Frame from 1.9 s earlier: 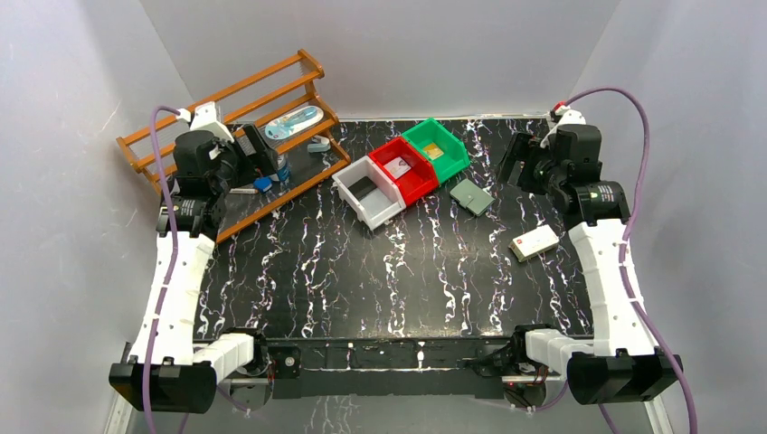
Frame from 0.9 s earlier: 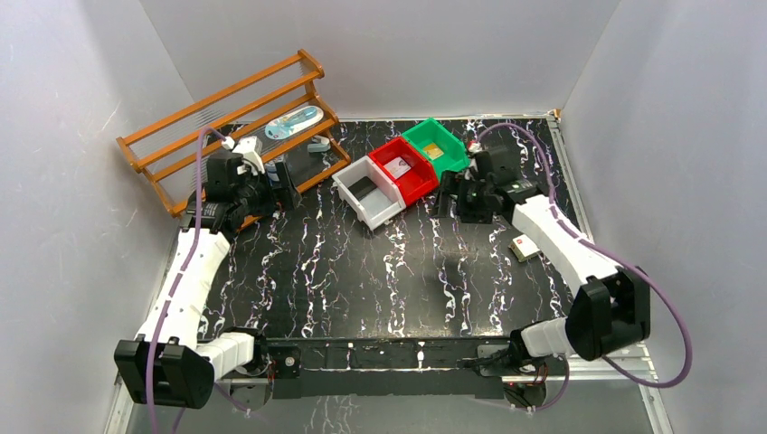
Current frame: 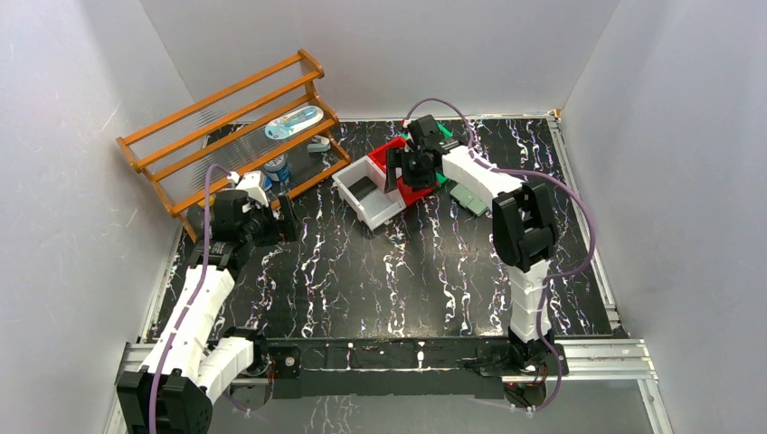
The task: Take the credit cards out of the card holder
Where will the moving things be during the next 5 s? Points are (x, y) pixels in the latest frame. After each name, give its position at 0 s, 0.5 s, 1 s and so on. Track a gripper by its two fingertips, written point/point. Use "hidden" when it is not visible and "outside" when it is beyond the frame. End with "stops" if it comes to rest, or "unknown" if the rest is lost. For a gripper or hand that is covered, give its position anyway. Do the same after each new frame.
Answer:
grey-green card holder: (471, 197) (471, 197) (471, 197) (471, 197) (471, 197) (473, 198) (473, 198) (457, 233) (439, 270) (429, 291) (429, 291)
white bin: (368, 193) (368, 193) (356, 200) (343, 207) (337, 211) stops
red bin: (403, 170) (403, 170) (394, 181) (385, 192) (380, 198) stops
green bin: (436, 150) (436, 150) (431, 163) (425, 177) (422, 185) stops
robot's right gripper: (385, 190)/(411, 189) (378, 196)/(403, 192) (370, 205)/(396, 199) (347, 225)/(372, 218) (356, 195)/(387, 185) (467, 160)/(498, 168) (464, 185)/(491, 192) (464, 220)/(491, 230) (422, 269)/(450, 272) (393, 197)/(427, 196) (395, 201)/(425, 196)

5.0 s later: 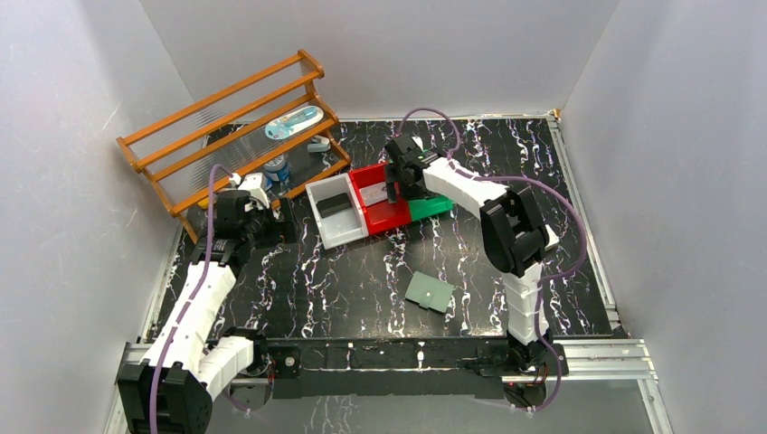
grey-green card holder: (429, 291) (429, 291) (429, 291) (429, 291) (429, 291) (429, 291) (427, 291) (423, 291) (423, 286) (435, 261) hidden
white bin: (337, 211) (347, 211) (356, 213) stops
red bin: (380, 198) (394, 208) (403, 211) stops
green bin: (422, 185) (439, 205) (449, 208) stops
robot's left gripper: (270, 232)/(300, 228) (284, 230)/(312, 224) (312, 223)/(333, 216) (332, 229)/(350, 225) (308, 213)/(334, 209) (290, 231)/(318, 223) (301, 249)/(327, 242) (302, 250)/(328, 243) (301, 251)/(327, 244) (295, 253)/(323, 246) (266, 257)/(295, 240)
robot's right gripper: (397, 201)/(426, 197) (413, 224)/(443, 225) (426, 225)/(455, 227) (422, 216)/(454, 219) (427, 273)/(455, 278) (428, 287)/(456, 287) (429, 284)/(455, 287) (436, 285)/(439, 285) (440, 256)/(440, 256) (437, 250)/(437, 250) (412, 267)/(412, 267)

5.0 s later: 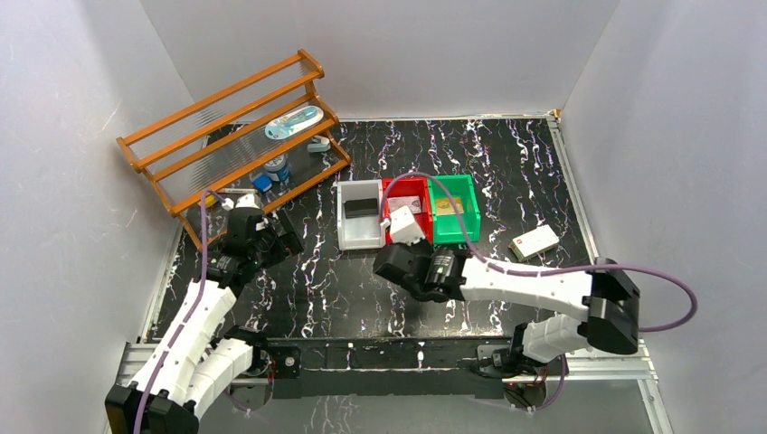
grey-green card holder: hidden (409, 285) (406, 285) (403, 284) (399, 282) (405, 270) hidden (412, 294) stops
robot's left gripper: (275, 255)/(304, 241) (256, 260)/(285, 241) (287, 245)/(314, 235) (326, 254)/(346, 250) (333, 258)/(353, 256) (341, 263)/(361, 263) (302, 247)/(331, 241) (260, 256)/(286, 237) (271, 250)/(298, 235) (357, 271)/(378, 274) (378, 286)/(396, 289)
robot's right gripper: (422, 255)/(422, 255) (392, 295)/(397, 291) (391, 275)/(414, 266) (419, 291)/(441, 296) (407, 277)/(423, 285) (415, 269)/(416, 269) (420, 260)/(422, 260) (398, 285)/(406, 280) (388, 273)/(411, 268) (419, 291)/(437, 292) (416, 297)/(425, 301)

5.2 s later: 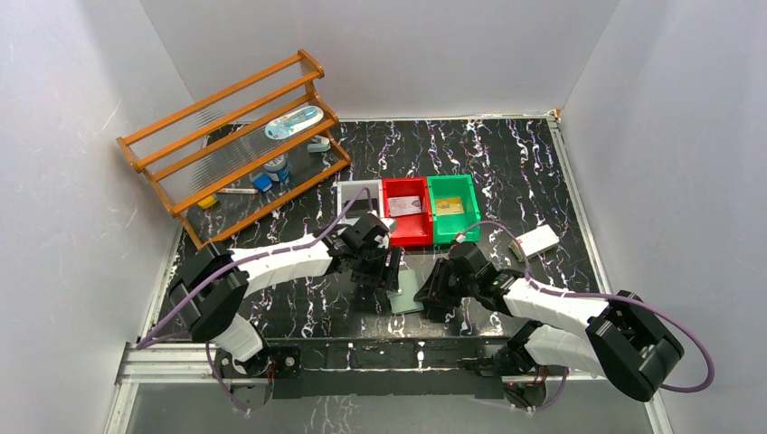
grey-green card holder: (405, 291) (405, 291) (404, 291) (404, 291) (404, 291) (404, 291) (403, 291) (401, 295) (397, 307) (399, 305) (408, 298)
robot's left gripper: (378, 286)/(396, 289) (387, 289)/(400, 293) (391, 289)/(396, 291) (393, 290)/(396, 292) (391, 289)/(391, 289) (391, 284)/(397, 287) (392, 286)/(398, 290) (396, 292)/(396, 292) (400, 307)/(400, 307) (399, 306)/(399, 306) (388, 302)/(391, 305)
robot's right gripper: (415, 297)/(424, 301) (414, 296)/(423, 301) (413, 295)/(422, 301) (417, 299)/(419, 300) (417, 298)/(419, 300) (416, 298)/(418, 299) (415, 298)/(417, 299) (415, 298)/(417, 299) (415, 297)/(417, 298) (420, 294)/(422, 296) (425, 285)/(438, 291)

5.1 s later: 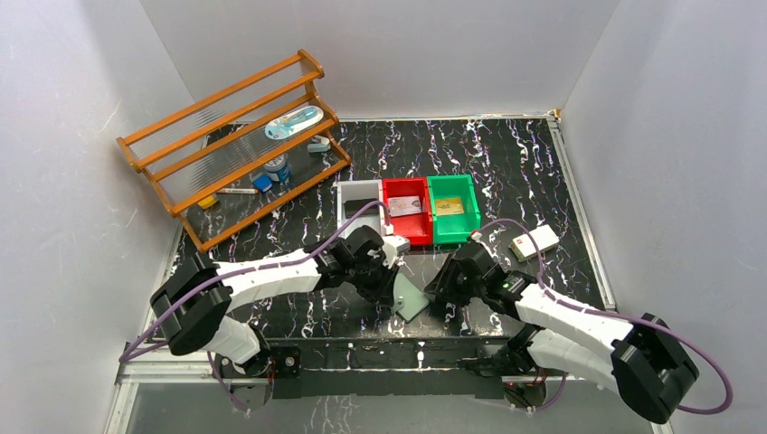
robot's left gripper: (391, 302)/(393, 303) (359, 276)/(376, 278) (343, 280)/(362, 277) (332, 281)/(354, 276) (331, 281)/(355, 276) (331, 282)/(356, 276) (325, 282)/(350, 276) (324, 282)/(349, 275) (354, 291)/(378, 283) (374, 304)/(393, 293) (382, 306)/(389, 302)
robot's right gripper: (426, 288)/(437, 294) (405, 285)/(416, 288) (386, 298)/(398, 300) (384, 293)/(399, 293) (384, 298)/(399, 298) (371, 311)/(385, 309) (361, 314)/(375, 311) (374, 285)/(393, 280) (409, 294)/(425, 291) (413, 302)/(426, 301) (411, 302)/(423, 302)

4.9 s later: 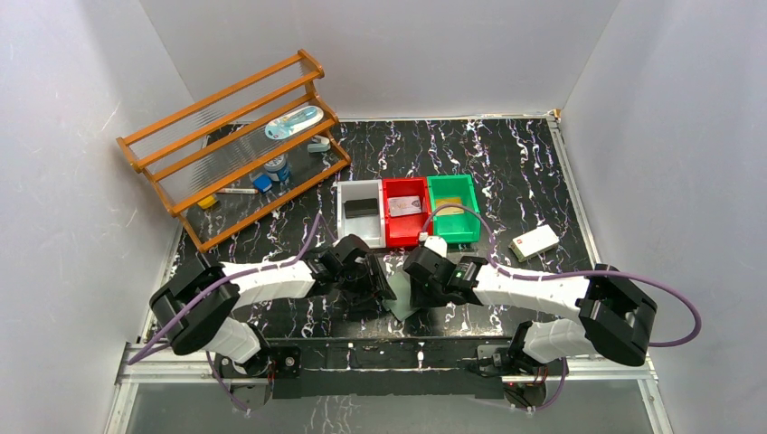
grey-green card holder: (403, 295) (399, 294) (398, 294) (393, 287) (394, 287) (390, 288) stops
robot's left gripper: (379, 307)/(393, 299) (383, 304)/(384, 303) (381, 298)/(382, 298) (394, 275)/(394, 275) (389, 275)/(389, 275) (365, 284)/(365, 284) (351, 288)/(357, 288) (349, 291)/(365, 288) (362, 294)/(362, 294) stops
robot's right gripper: (411, 302)/(424, 301) (410, 303)/(423, 302) (403, 297)/(418, 296) (405, 274)/(423, 275) (413, 272)/(433, 277) (390, 281)/(403, 283) (373, 290)/(383, 291) (374, 291)/(385, 292) (376, 292)/(387, 293) (379, 286)/(395, 287) (397, 278)/(417, 279)

